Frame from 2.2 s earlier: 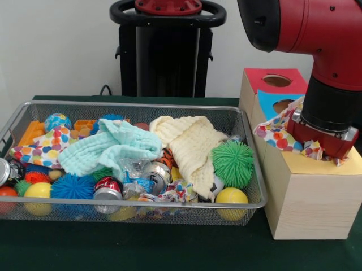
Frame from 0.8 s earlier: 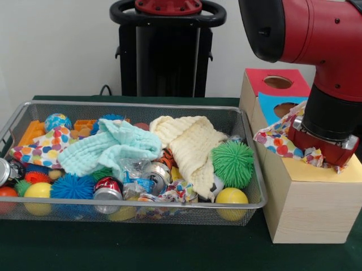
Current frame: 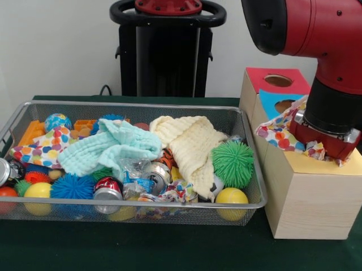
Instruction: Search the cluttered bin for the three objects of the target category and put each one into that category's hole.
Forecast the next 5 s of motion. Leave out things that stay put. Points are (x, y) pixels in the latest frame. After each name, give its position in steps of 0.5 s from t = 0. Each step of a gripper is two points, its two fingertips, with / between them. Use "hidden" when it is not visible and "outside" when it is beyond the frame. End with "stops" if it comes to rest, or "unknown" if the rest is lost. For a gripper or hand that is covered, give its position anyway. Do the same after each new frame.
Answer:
crumpled polka-dot paper: (303, 138) (304, 135) (303, 134) (301, 135) (320, 126) (334, 105) (318, 101) (304, 111) (302, 119) (302, 119) (309, 127)
robot gripper: (308, 164)/(316, 172) (309, 161)/(317, 169) (309, 159)/(317, 167) (310, 156)/(318, 162) (324, 131)/(332, 136) (335, 105)/(344, 110) (320, 102)/(330, 108) (304, 112)/(313, 120) (301, 121)/(308, 132) (301, 121)/(309, 132) (316, 135)/(327, 144)

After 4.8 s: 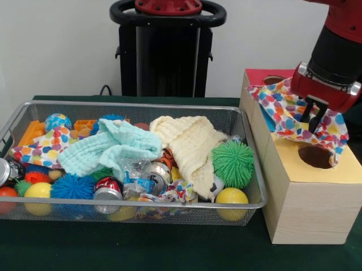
crumpled polka-dot paper: (301, 117) (317, 137) (319, 142) (314, 144) (311, 143) (311, 143) (312, 142) (313, 141) (313, 141) (315, 137) (316, 135)
robot gripper: (303, 122)/(311, 133) (330, 149)/(342, 155) (325, 151)/(336, 159) (310, 145)/(319, 157) (305, 148)/(312, 160) (305, 149)/(313, 161) (306, 152)/(322, 163) (307, 151)/(325, 163) (306, 144)/(327, 160) (306, 134)/(334, 150) (307, 129)/(341, 141)

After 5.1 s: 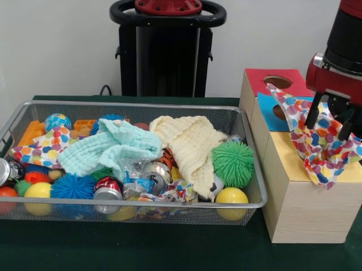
crumpled polka-dot paper: (316, 135) (316, 136) (315, 139) (313, 140) (312, 140) (311, 141) (310, 141) (313, 144) (310, 143) stops
robot gripper: (308, 128)/(342, 139) (301, 130)/(332, 146) (297, 132)/(326, 154) (297, 136)/(324, 159) (298, 137)/(325, 159) (301, 141)/(324, 161) (306, 159)/(317, 166) (309, 168)/(320, 173) (306, 172)/(317, 178) (304, 171)/(316, 178) (299, 170)/(317, 178)

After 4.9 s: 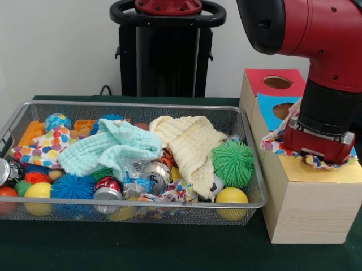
robot gripper: (300, 171)/(316, 178) (298, 169)/(321, 178) (300, 154)/(328, 165) (304, 136)/(332, 153) (303, 138)/(331, 156) (302, 147)/(330, 162) (301, 150)/(330, 165) (301, 149)/(330, 163) (303, 143)/(330, 158) (300, 134)/(332, 145) (307, 113)/(343, 124)

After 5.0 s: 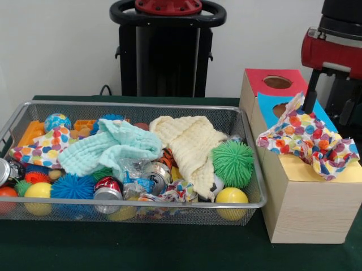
crumpled polka-dot paper: (309, 139) (309, 140) (308, 142) (308, 143) (308, 143) (310, 143) (316, 146) (317, 146) (321, 150) (326, 155) (324, 154)
robot gripper: (307, 113)/(343, 124) (298, 123)/(333, 135) (285, 141)/(316, 152) (282, 143)/(315, 153) (282, 143)/(315, 153) (284, 144)/(313, 152) (291, 147)/(304, 150) (292, 148)/(305, 151) (300, 153)/(313, 156) (309, 157)/(322, 162) (306, 160)/(320, 166)

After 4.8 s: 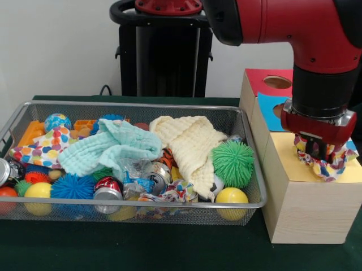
crumpled polka-dot paper: (325, 155) (324, 152) (324, 152) (324, 152) (325, 152) (325, 152) (325, 150) (325, 147) (327, 141) (328, 140) (329, 143)
robot gripper: (308, 158)/(321, 164) (304, 162)/(318, 168) (300, 163)/(322, 171) (299, 163)/(326, 172) (299, 163)/(326, 172) (305, 164)/(320, 170) (307, 162)/(319, 168) (308, 156)/(320, 162) (313, 135)/(324, 141) (316, 125)/(328, 130) (313, 134)/(337, 142)

